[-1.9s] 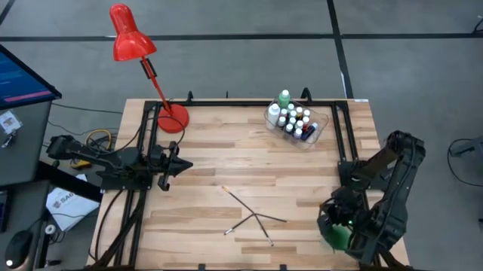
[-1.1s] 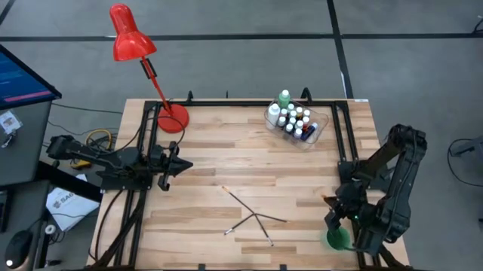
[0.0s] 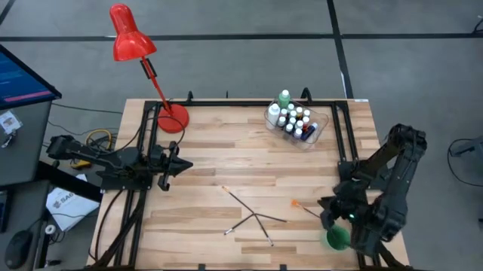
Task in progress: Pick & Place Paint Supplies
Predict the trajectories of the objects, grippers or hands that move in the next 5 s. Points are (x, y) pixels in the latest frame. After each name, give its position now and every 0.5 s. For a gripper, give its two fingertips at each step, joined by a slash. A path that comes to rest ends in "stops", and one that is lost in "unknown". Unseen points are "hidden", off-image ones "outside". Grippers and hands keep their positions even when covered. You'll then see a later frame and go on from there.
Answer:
orange-bristled paintbrush: (312, 212) (312, 213) (312, 213) (312, 213) (312, 213) (312, 213) (312, 213) (313, 212) (317, 205) (321, 197) (327, 199)
robot's right gripper: (318, 200)/(321, 198) (302, 191)/(306, 187) (295, 190)/(300, 180) (286, 202)/(289, 190) (299, 198)/(303, 188) (299, 208)/(301, 196) (295, 209)/(298, 198) (295, 204)/(296, 198) (293, 194)/(293, 194) (305, 187)/(305, 187) (323, 182)/(323, 182)

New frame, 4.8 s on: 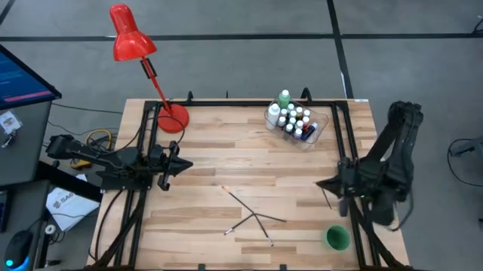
orange-bristled paintbrush: (324, 193) (331, 209) (337, 226) (334, 234) (330, 236) (328, 237) stops
robot's right gripper: (317, 183)/(317, 183) (335, 198)/(335, 198) (341, 225)/(341, 225) (337, 235)/(337, 235) (336, 236)/(335, 234) (320, 213)/(320, 207) (295, 204)/(295, 199) (296, 224)/(297, 212) (294, 228)/(295, 216) (294, 227)/(295, 216) (297, 222)/(297, 222)

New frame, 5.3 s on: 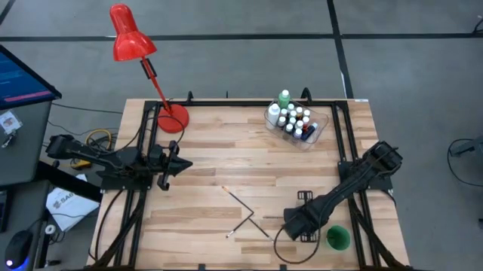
thin gold-tipped paintbrush: (283, 218) (299, 201) (309, 211) (334, 216) (361, 224) (367, 227) (355, 235) hidden (335, 237) (333, 238) (332, 240)
robot's right gripper: (303, 217)/(303, 217) (317, 202)/(317, 202) (327, 206)/(327, 206) (361, 214)/(361, 214) (392, 224)/(392, 224) (398, 231)/(398, 231) (384, 239)/(384, 239) (365, 246)/(365, 246) (374, 241)/(374, 241) (382, 240)/(382, 240) (369, 238)/(369, 238)

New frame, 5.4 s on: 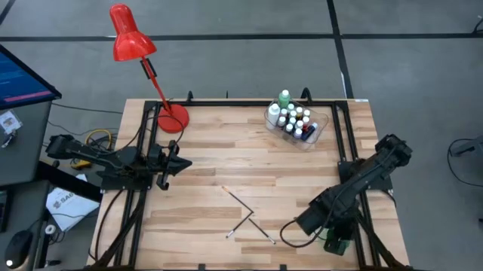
tan-bristled paintbrush: (239, 200) (239, 200) (239, 200) (239, 200) (239, 200) (239, 200) (239, 200) (239, 200) (240, 196) (242, 188) hidden
robot's right gripper: (354, 239)/(354, 239) (354, 240)/(355, 235) (316, 232)/(318, 225) (241, 211)/(237, 204) (218, 177)/(219, 172) (225, 179)/(226, 174) (222, 187)/(224, 179) (220, 188)/(223, 179) (224, 188)/(225, 182) (225, 182)/(225, 182) (228, 176)/(228, 176)

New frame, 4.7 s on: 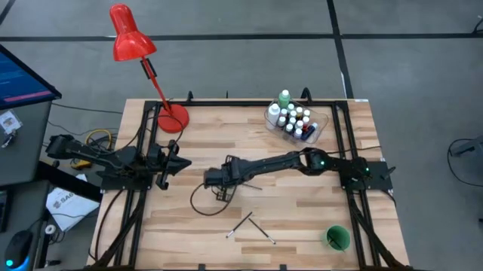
tan-bristled paintbrush: (243, 184) hidden (306, 205) (321, 212) (329, 218) (329, 221) (331, 223) (331, 224) (332, 229) (332, 234) (332, 235)
robot's right gripper: (225, 180)/(225, 180) (240, 175)/(240, 175) (291, 189)/(291, 189) (319, 199)/(319, 199) (321, 203)/(321, 203) (321, 208)/(321, 208) (324, 210)/(324, 210) (327, 215)/(327, 215) (327, 216)/(328, 213) (309, 197)/(313, 189) (282, 211)/(286, 203)

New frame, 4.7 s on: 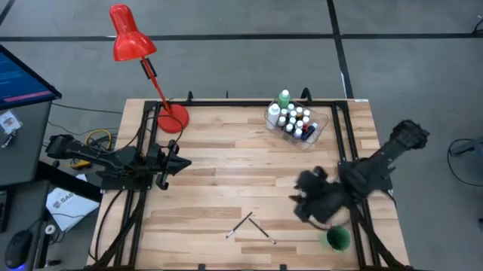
black paintbrush with silver ferrule: (262, 230) (262, 230) (262, 230) (262, 230) (262, 230) (262, 230) (262, 230) (262, 230) (282, 220) (306, 207) hidden
robot's right gripper: (292, 196)/(297, 188) (279, 224)/(283, 215) (273, 240)/(276, 232) (274, 242)/(278, 233) (273, 241)/(276, 233) (274, 246)/(277, 238) (275, 245)/(278, 238) (278, 239)/(278, 239) (293, 226)/(293, 226) (318, 210)/(318, 210) (356, 220)/(356, 220)

